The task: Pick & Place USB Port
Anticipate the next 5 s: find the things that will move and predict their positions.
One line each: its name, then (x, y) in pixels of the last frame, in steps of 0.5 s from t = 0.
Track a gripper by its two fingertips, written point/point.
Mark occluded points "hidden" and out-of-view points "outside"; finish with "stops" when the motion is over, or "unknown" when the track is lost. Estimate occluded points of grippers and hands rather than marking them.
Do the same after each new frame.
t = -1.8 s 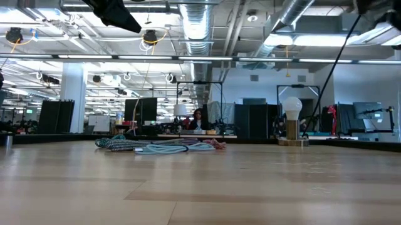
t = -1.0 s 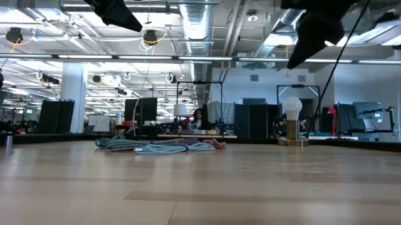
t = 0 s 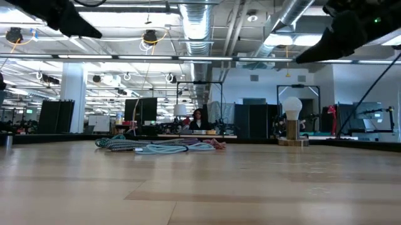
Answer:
teal coiled USB cable: (115, 141) (115, 141) (115, 141) (115, 141) (115, 141) (115, 141) (115, 141) (114, 141) (110, 141) (111, 122) (115, 82)
robot's left gripper: (101, 37)/(101, 37) (99, 34)/(99, 34) (111, 39)/(111, 39) (118, 55)/(119, 55) (108, 81)/(116, 78) (106, 107)/(114, 104) (102, 127)/(110, 125) (108, 140)/(116, 139) (107, 145)/(113, 144) (120, 130)/(121, 130) (120, 85)/(121, 84)
robot's right gripper: (296, 59)/(297, 60) (295, 75)/(295, 76) stops

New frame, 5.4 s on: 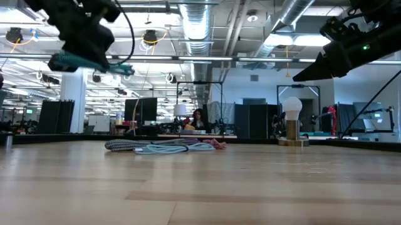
teal coiled USB cable: (91, 64) (39, 51) (5, 73) hidden hidden hidden hidden hidden hidden hidden hidden
robot's left gripper: (103, 70)/(104, 69) (49, 58)/(51, 57) outside outside outside outside (21, 41)/(22, 34) (99, 29)/(99, 28) (106, 43)/(108, 44) (97, 45)/(97, 45) (96, 41)/(96, 41)
robot's right gripper: (293, 78)/(294, 78) (293, 78)/(294, 78) (293, 78)/(294, 78) (293, 78)/(294, 78) (293, 78)/(294, 78) (293, 78)/(294, 78) (294, 79)/(294, 79) (293, 77)/(294, 77) (291, 72)/(292, 73) (280, 67)/(281, 68) (271, 61)/(272, 62)

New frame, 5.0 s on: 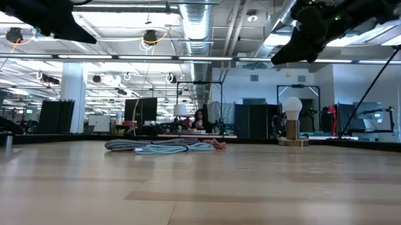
pink coiled USB cable: (210, 144) (210, 144) (210, 144) (210, 144) (210, 144) (210, 144) (210, 144) (210, 144) (210, 144) (209, 143) (226, 126)
robot's left gripper: (96, 41)/(96, 41) (92, 22)/(92, 22) (96, 6)/(95, 6) (106, 21)/(106, 21) (114, 40)/(114, 40) (115, 56)/(115, 56) stops
robot's right gripper: (271, 61)/(272, 62) (271, 61)/(271, 62) (271, 61)/(272, 62) (271, 61)/(272, 63) (271, 61)/(272, 63) (246, 73)/(248, 75) (225, 109)/(230, 111) (213, 127)/(223, 129) (212, 144)/(222, 144) (212, 146)/(217, 146) (237, 136)/(237, 136)

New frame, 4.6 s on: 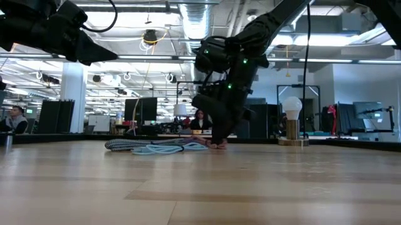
pink coiled USB cable: (209, 143) (231, 121) (304, 75) (362, 38) hidden hidden hidden hidden hidden hidden hidden
robot's right gripper: (213, 146)/(215, 146) (239, 123)/(239, 123) (284, 47)/(284, 47) outside outside outside outside outside outside outside (334, 12)/(331, 28)

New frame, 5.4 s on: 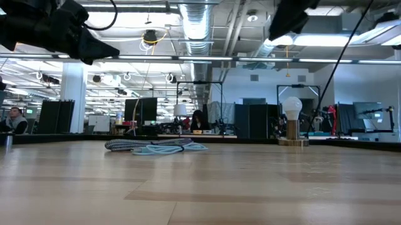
black-and-white braided USB cable: (144, 145) (144, 145) (144, 145) (144, 145) (144, 145) (144, 145) (147, 145) (148, 145) (149, 117) (142, 81) (115, 56)
robot's left gripper: (119, 53)/(119, 53) (125, 83)/(123, 79) (133, 92)/(128, 85) (139, 108)/(135, 101) (135, 129)/(134, 122) (139, 141)/(139, 133) (149, 155)/(150, 149) (147, 155)/(148, 154) (156, 129)/(156, 128) (150, 77)/(149, 76) (128, 63)/(128, 62)
robot's right gripper: (271, 31)/(270, 38) (249, 34)/(250, 37) (252, 45)/(254, 45) (285, 67)/(286, 66) (300, 56)/(302, 57) (304, 67)/(305, 68) stops

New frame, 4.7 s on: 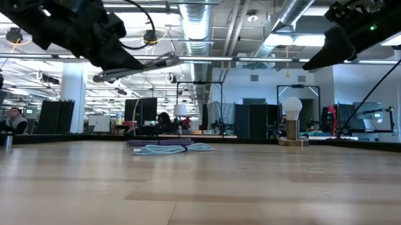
black-and-white braided USB cable: (137, 69) (100, 47) (63, 25) (34, 38) (7, 59) hidden hidden hidden hidden hidden hidden
robot's left gripper: (142, 68)/(142, 67) (122, 50)/(121, 49) (74, 18)/(72, 16) (8, 3)/(5, 0) outside outside outside outside outside (14, 40)/(6, 21) outside

